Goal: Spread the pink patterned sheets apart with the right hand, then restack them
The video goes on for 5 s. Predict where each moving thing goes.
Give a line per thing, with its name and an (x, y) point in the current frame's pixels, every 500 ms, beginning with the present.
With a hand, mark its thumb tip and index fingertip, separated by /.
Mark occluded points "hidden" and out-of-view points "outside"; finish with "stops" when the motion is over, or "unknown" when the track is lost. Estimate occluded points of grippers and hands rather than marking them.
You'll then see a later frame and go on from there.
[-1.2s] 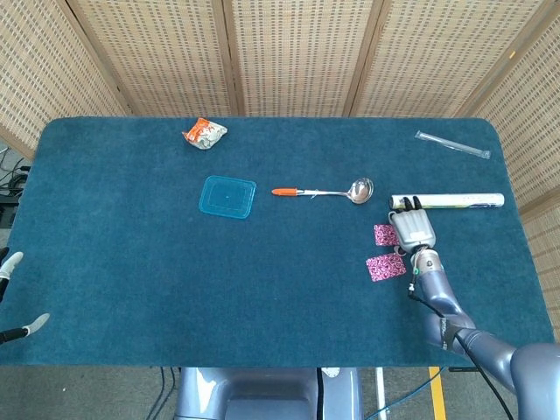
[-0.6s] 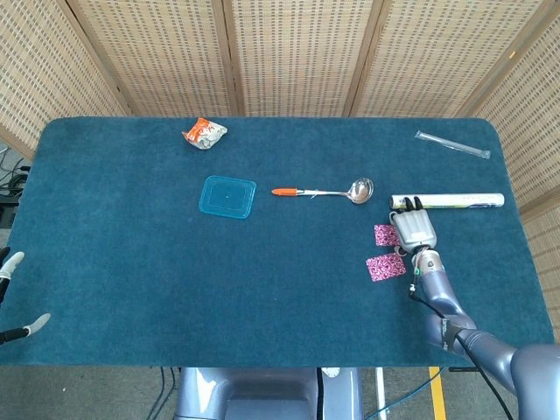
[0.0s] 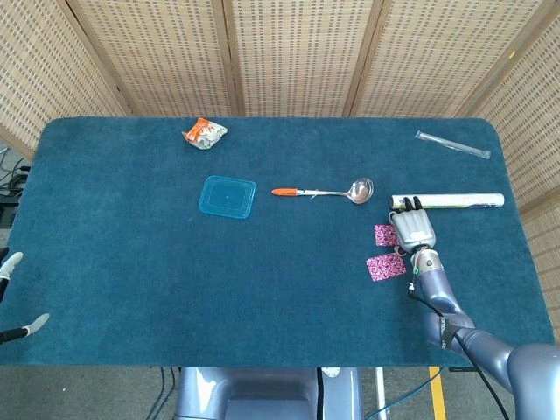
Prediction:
pink patterned sheet: (394, 234) (394, 235) (394, 235) (388, 246) (388, 263) (386, 267) stops
left robot hand: (48, 315)/(21, 254) (48, 315)/(21, 254) (48, 315)/(21, 254) (47, 315)/(20, 254) (46, 316)/(18, 255) (45, 316)/(16, 255) (43, 317)/(14, 255) (44, 316)/(16, 254) (49, 316)/(21, 254) (58, 319)/(33, 258) (63, 321)/(39, 260)
right robot hand: (399, 247)/(395, 223) (399, 247)/(395, 224) (399, 247)/(395, 224) (393, 256)/(387, 233) (396, 272)/(387, 249) (396, 276)/(386, 253) (393, 276)/(380, 249) (397, 272)/(385, 239) (416, 262)/(413, 229) (444, 282)/(446, 248) (460, 294)/(466, 259)

